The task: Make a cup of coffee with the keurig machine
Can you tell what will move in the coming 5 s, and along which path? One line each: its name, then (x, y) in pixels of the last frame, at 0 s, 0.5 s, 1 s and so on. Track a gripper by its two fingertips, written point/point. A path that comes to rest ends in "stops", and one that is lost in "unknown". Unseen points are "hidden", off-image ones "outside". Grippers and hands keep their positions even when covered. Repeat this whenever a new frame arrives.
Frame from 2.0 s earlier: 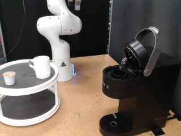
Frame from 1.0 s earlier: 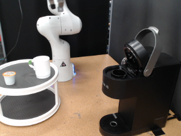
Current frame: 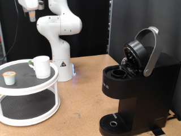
robot gripper: (33, 21)/(28, 17) (23, 24)/(19, 20) (15, 30)/(11, 25) (11, 39)/(8, 34) (10, 44)/(8, 39) (11, 50)/(9, 44) (12, 59)/(9, 53) (11, 66)/(9, 60) (9, 72)/(8, 66) (10, 77)/(8, 71) (11, 81)/(9, 74)

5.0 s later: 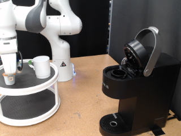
white coffee pod with orange-rimmed top: (9, 78) (9, 78) (10, 76) (8, 62) (18, 59) (27, 57) (43, 55) (59, 53) (73, 51) (85, 50) (92, 50)
robot gripper: (11, 81)/(9, 74) (10, 79)/(9, 75) (11, 77)/(9, 73) (8, 62)/(7, 58) (18, 59)/(16, 56) (27, 56)/(25, 53) (43, 54)/(41, 51) (60, 52)/(56, 49) (73, 50)/(70, 48) (85, 48)/(80, 47) (93, 48)/(87, 46)

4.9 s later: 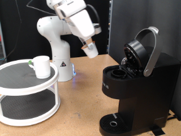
white coffee pod with orange-rimmed top: (90, 50) (99, 47) (99, 51) (108, 51) (115, 54) (117, 59) (118, 63) (118, 67) (118, 71) (118, 73) (119, 74)
robot gripper: (91, 48)/(86, 46) (102, 46)/(94, 43) (102, 50)/(94, 46) (111, 50)/(103, 47) (119, 53)/(110, 49) (121, 58)/(112, 53) (122, 62)/(113, 58) (122, 67)/(114, 62) (123, 72)/(114, 67) (125, 75)/(113, 68) (127, 74)/(113, 67)

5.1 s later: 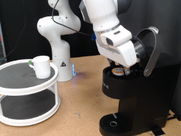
robot gripper: (128, 74)/(113, 66) (127, 67)/(113, 60) (123, 58)/(108, 53) (120, 48)/(105, 44) (112, 35)/(102, 33) (107, 33)/(99, 31) (118, 30)/(108, 28) (131, 24)/(120, 25) (142, 23)/(131, 23) (150, 24)/(142, 24) (158, 25)/(153, 25)

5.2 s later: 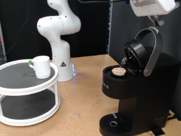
black Keurig lid with silver handle: (141, 52) (141, 52) (141, 52) (141, 52) (140, 52) (138, 53) (135, 56) (131, 58) (128, 61) (127, 66) (126, 68)
robot gripper: (161, 25)/(158, 25) (161, 28)/(158, 27) (162, 30)/(158, 29) (161, 32)/(158, 31) (158, 30)/(155, 29) (151, 30)/(148, 30) (139, 34)/(136, 34) (127, 39)/(124, 38) (117, 46)/(114, 45) (110, 57)/(107, 56) (105, 63)/(103, 62)

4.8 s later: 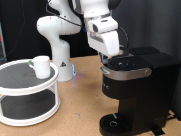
robot gripper: (105, 63)/(103, 62) (107, 60)/(105, 59) (111, 50)/(108, 49) (111, 44)/(108, 43) (102, 30)/(99, 30) (96, 27)/(94, 26) (92, 27)/(90, 26) (86, 25)/(84, 24) (77, 20)/(75, 20) (66, 19)/(65, 18) (62, 19)/(60, 18)

